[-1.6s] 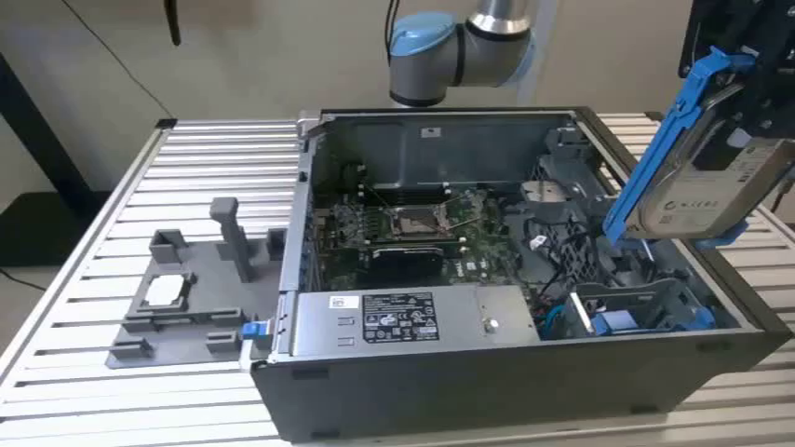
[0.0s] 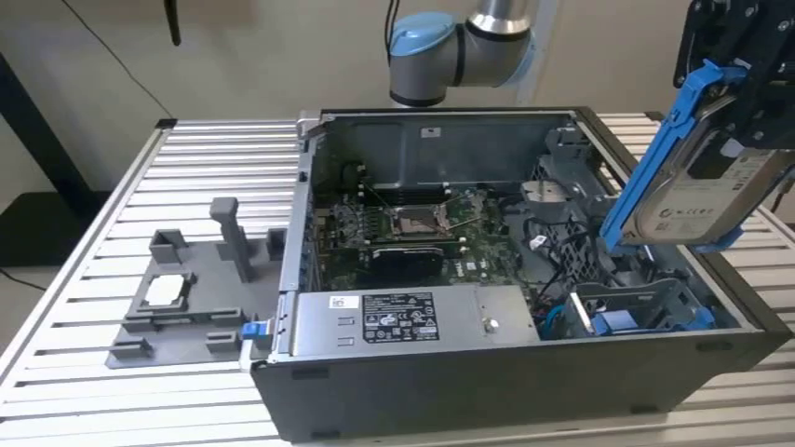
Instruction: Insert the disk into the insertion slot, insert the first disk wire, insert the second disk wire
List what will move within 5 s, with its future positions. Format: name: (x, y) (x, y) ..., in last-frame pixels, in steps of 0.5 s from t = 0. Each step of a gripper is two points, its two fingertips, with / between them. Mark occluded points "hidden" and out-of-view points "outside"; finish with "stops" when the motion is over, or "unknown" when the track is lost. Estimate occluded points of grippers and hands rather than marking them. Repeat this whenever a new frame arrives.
hard disk in blue caddy: (712, 168) (710, 172) (708, 176) (706, 180) (704, 183) (703, 187) (701, 191) (698, 197) (695, 202) (694, 206) (691, 210)
gripper: (680, 159)/(699, 177) (677, 164)/(696, 182) (675, 167)/(693, 186) (672, 171)/(690, 190) (671, 175)/(688, 193) (669, 178)/(686, 196) (667, 182)/(684, 200) (663, 188)/(680, 206) (660, 192)/(677, 211) (659, 196)/(675, 215) (657, 201)/(673, 220)

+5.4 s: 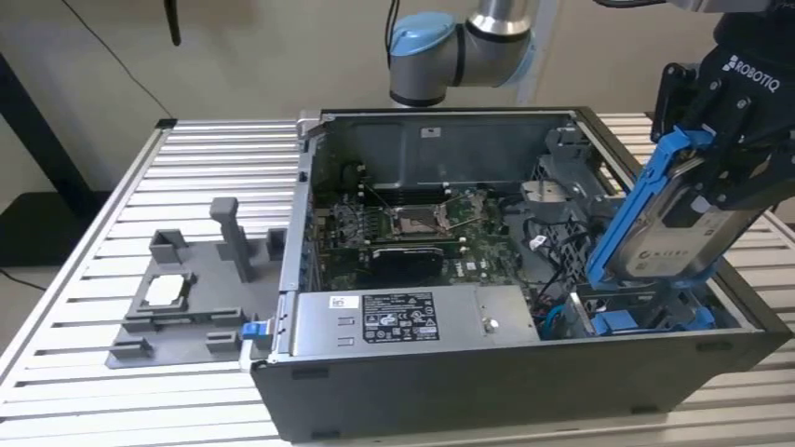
hard disk in blue caddy: (689, 215) (685, 223) (681, 231) (678, 237) (676, 240) (675, 242) (674, 244) (670, 251) (667, 258) (663, 264) (659, 271)
gripper: (657, 206)/(674, 225) (657, 215)/(674, 234) (655, 223)/(671, 243) (650, 229)/(666, 249) (649, 232)/(665, 252) (649, 233)/(665, 253) (648, 235)/(664, 255) (644, 241)/(660, 261) (640, 249)/(655, 268) (635, 255)/(651, 275) (631, 262)/(646, 282)

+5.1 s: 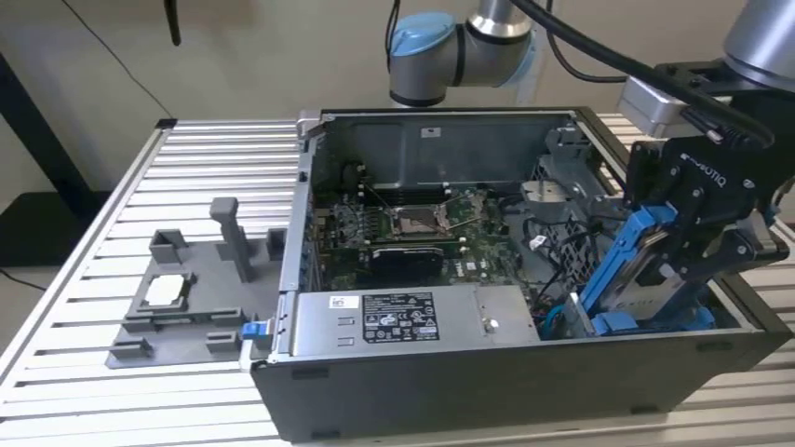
hard disk in blue caddy: (658, 272) (658, 274) (657, 277) (656, 279) (656, 280) (656, 279) (656, 276) (655, 275) (654, 274) (643, 290) (619, 329)

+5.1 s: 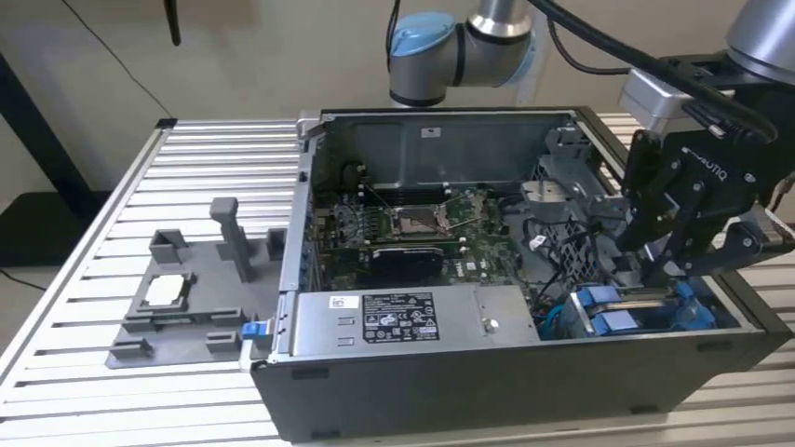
gripper: (626, 249)/(650, 282) (630, 242)/(655, 273) (638, 238)/(663, 270) (644, 234)/(670, 266) (648, 228)/(674, 258) (649, 222)/(675, 251) (650, 216)/(676, 244) (648, 217)/(673, 245) stops

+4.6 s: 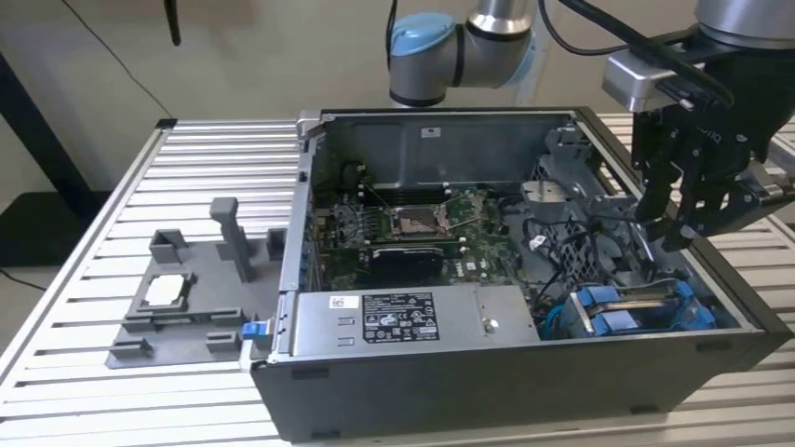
gripper: (646, 219)/(671, 247) (649, 224)/(666, 243) (653, 231)/(659, 238) (653, 232)/(659, 238) (652, 232)/(658, 238) (652, 232)/(658, 239) (649, 234)/(655, 241) (645, 239)/(651, 246) (645, 243)/(651, 250) (653, 246)/(659, 253) (657, 248)/(663, 254)

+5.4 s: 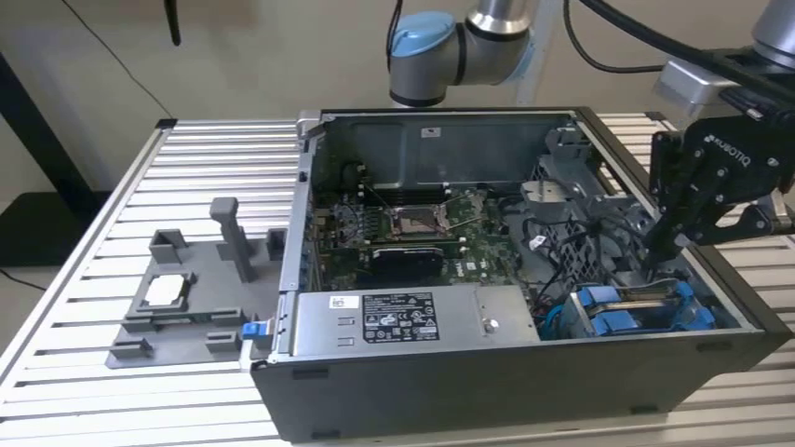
gripper: (654, 248)/(660, 255) (653, 248)/(659, 255) (655, 249)/(661, 256) (656, 251)/(662, 258) (656, 252)/(662, 259) (655, 255)/(661, 262) (655, 261)/(661, 268) (655, 266)/(661, 274) (654, 270)/(660, 277) stops

